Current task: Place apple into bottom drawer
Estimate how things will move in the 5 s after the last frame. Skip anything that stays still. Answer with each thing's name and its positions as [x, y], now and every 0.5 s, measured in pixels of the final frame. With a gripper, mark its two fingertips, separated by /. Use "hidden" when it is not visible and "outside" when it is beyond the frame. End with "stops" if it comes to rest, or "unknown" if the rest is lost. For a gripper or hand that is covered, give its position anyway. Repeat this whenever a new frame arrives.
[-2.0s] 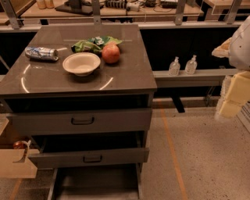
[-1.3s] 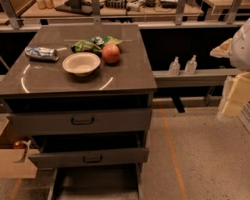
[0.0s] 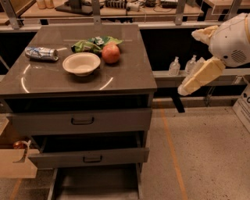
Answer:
red apple: [111, 54] [111, 54] [111, 54] [111, 54] [111, 54] [111, 54] [111, 54] [111, 54] [111, 54] [109, 54] [103, 56]
white bowl: [82, 64] [82, 64] [82, 64] [82, 64] [82, 64] [82, 64] [82, 64] [82, 64] [82, 64] [80, 64] [76, 66]
robot gripper: [181, 91]/[193, 34] [169, 85]/[184, 28] [157, 73]/[177, 21] [149, 69]/[167, 22] [136, 71]/[150, 34] [133, 70]/[148, 34] [127, 69]/[144, 36] [118, 68]/[135, 37] [110, 67]/[125, 40] [104, 65]/[116, 43] [100, 61]/[108, 47]

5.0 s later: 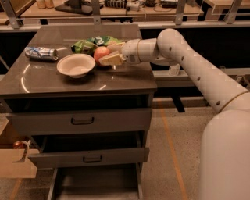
red apple: [103, 56] [108, 52] [113, 47] [116, 44] [112, 46] [102, 51] [89, 66] [66, 95] [53, 129] [66, 128] [107, 132]
robot gripper: [100, 61]/[108, 47] [106, 57]/[114, 41] [111, 53]/[119, 36] [113, 51]/[122, 32] [109, 52]/[118, 34] [98, 57]/[110, 38] [82, 72]/[99, 51] [54, 104]/[79, 76] [37, 142]/[68, 108] [51, 140]/[80, 108] [100, 143]/[117, 116]

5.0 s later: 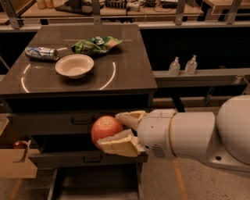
red apple: [107, 132] [117, 142] [114, 154] [104, 165] [102, 168] [101, 172] [98, 182] [100, 183] [107, 177] [107, 178] [108, 181]
robot gripper: [100, 143]/[117, 116] [112, 151]/[124, 127] [111, 161]/[120, 139] [101, 173]/[110, 150] [97, 177]/[108, 154] [97, 182]/[107, 159] [95, 192]/[104, 169] [97, 191]/[105, 171] [104, 183]/[111, 167] [104, 185]/[112, 168] [105, 188]/[112, 171]

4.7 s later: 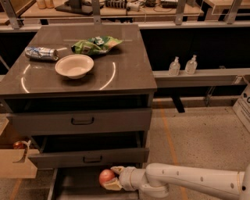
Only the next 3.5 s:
red apple: [107, 179] [108, 182] [109, 185] [110, 186] [111, 184] [111, 182] [108, 185] [103, 192]
robot gripper: [104, 185]/[112, 168] [105, 189]/[112, 172] [105, 192]/[113, 176] [106, 193]/[114, 177] [106, 190]/[116, 173] [106, 187]/[118, 169] [107, 188]/[123, 166] [108, 191]/[128, 165]

